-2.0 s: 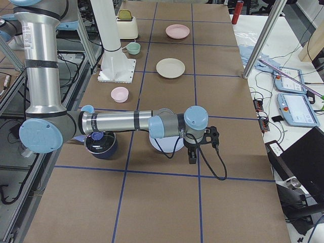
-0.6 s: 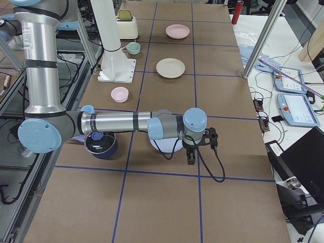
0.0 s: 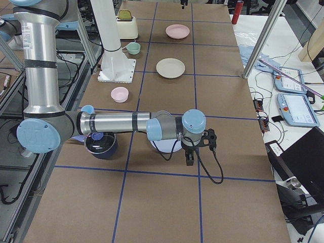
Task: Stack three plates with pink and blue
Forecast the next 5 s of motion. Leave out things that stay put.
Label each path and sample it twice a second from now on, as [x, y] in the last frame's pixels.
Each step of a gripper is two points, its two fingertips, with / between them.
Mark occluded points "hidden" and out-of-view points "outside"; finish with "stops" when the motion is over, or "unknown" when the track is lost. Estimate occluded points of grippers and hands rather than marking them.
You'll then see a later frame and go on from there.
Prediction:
pink plate: [178, 31] [178, 31] [178, 31] [179, 31] [181, 31] [184, 31] [179, 43] [175, 55] [170, 66] stops
robot's left gripper: [185, 8]/[182, 11] [182, 17]/[180, 20] [182, 23]/[179, 26] [180, 26]/[179, 28] [179, 27]/[179, 27] [183, 28]/[183, 28] [178, 42]/[178, 42] [173, 54]/[173, 55] [169, 57]/[169, 57] [168, 55]/[168, 56] [172, 50]/[173, 51]
robot's right gripper: [187, 144]/[188, 162] [186, 145]/[187, 163] [186, 145]/[188, 162] [187, 144]/[189, 161] [187, 143]/[189, 160] [188, 141]/[190, 158] [188, 141]/[191, 158] [187, 139]/[190, 156] [186, 139]/[190, 155] [184, 136]/[187, 152] [178, 139]/[180, 154]

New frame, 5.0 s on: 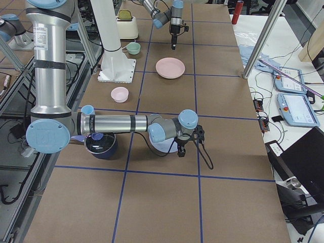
light blue plate: [167, 138] [167, 137] [168, 132] [169, 124] [171, 110] [172, 80] [173, 61] [173, 62] [172, 64] stops
robot's left gripper: [172, 50]/[173, 51] [173, 49]/[173, 50] [173, 49]/[174, 50] [173, 49]/[174, 50] [174, 47]/[175, 47] [180, 37]/[181, 37] [183, 32]/[184, 31] [183, 32]/[184, 31] [183, 32]/[184, 31] [183, 32]/[184, 31] [186, 23]/[185, 24]
robot's right gripper: [178, 138]/[180, 153] [174, 141]/[177, 155] [173, 147]/[174, 156] [173, 145]/[173, 146] [175, 112]/[175, 113] [172, 78]/[172, 78] [167, 69]/[167, 70] [168, 70]/[168, 71] [167, 72]/[165, 76] [175, 76]/[171, 86] [187, 103]/[185, 116]

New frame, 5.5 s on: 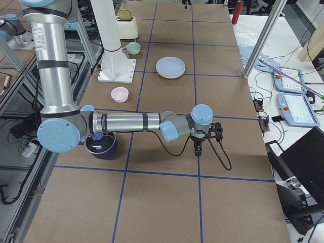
robot's left gripper: [189, 7]/[185, 11] outside/[188, 0] outside outside outside outside stops
robot's right gripper: [196, 135]/[197, 151] [201, 144]/[204, 161] [205, 139]/[208, 157] [204, 140]/[207, 158] [202, 140]/[206, 157] [201, 140]/[204, 157] [199, 139]/[202, 157] stops

